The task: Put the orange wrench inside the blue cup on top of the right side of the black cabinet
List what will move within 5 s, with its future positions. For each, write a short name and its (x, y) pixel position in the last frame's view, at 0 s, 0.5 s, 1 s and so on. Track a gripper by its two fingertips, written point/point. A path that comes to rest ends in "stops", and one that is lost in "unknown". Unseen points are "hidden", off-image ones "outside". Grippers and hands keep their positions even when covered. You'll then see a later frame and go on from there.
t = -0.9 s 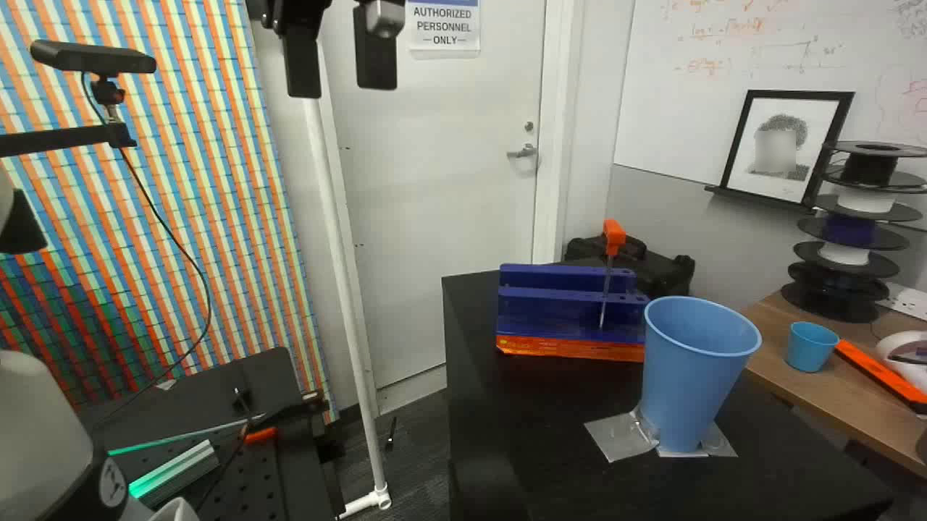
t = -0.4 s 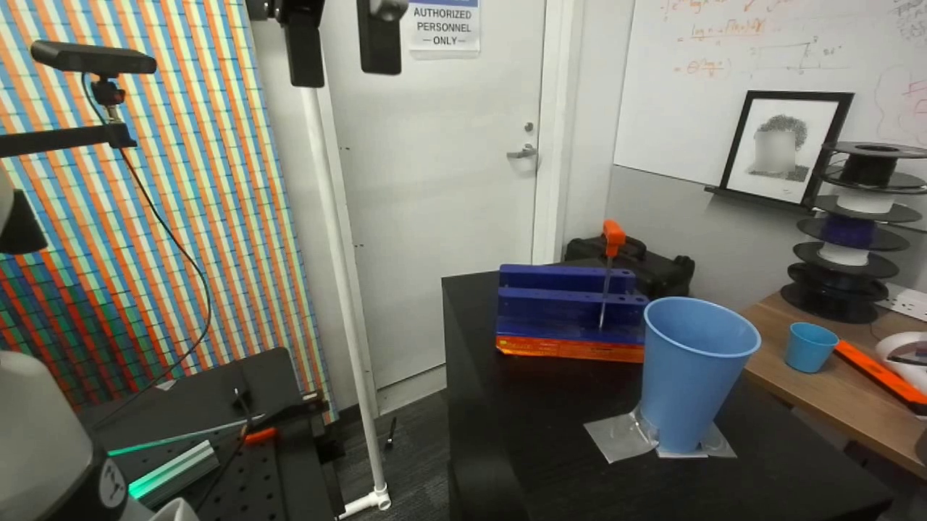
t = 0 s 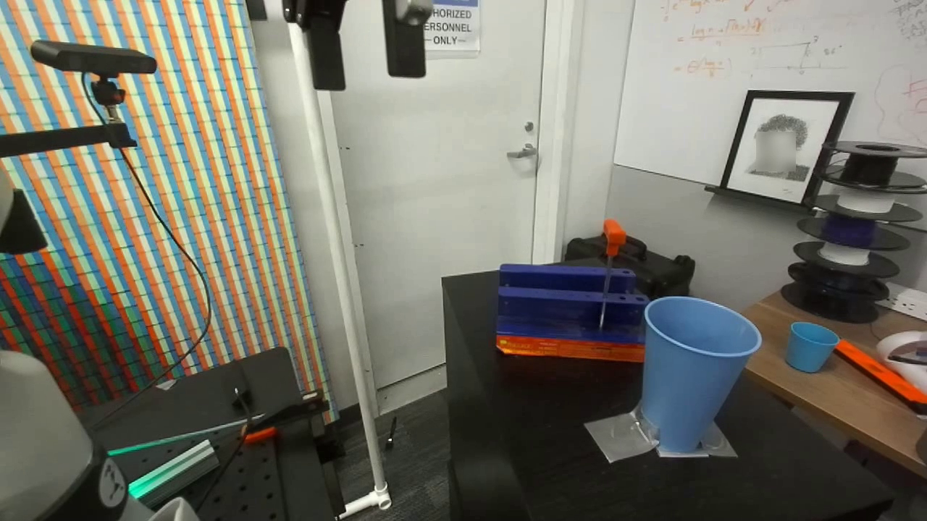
orange T-handle wrench: (611, 253) (611, 253) (611, 253) (611, 253) (611, 253) (617, 257) (624, 211) (631, 160) (643, 132) (670, 167) (694, 205)
black robot gripper: (330, 88)/(407, 75) (502, 122)/(610, 120) (588, 168)/(694, 177) (593, 195)/(683, 206) (579, 229)/(646, 240) (605, 242)/(632, 246) (612, 193)/(639, 193) (618, 138)/(647, 137) (630, 106)/(661, 103) (657, 134)/(691, 133) (681, 169)/(717, 169)

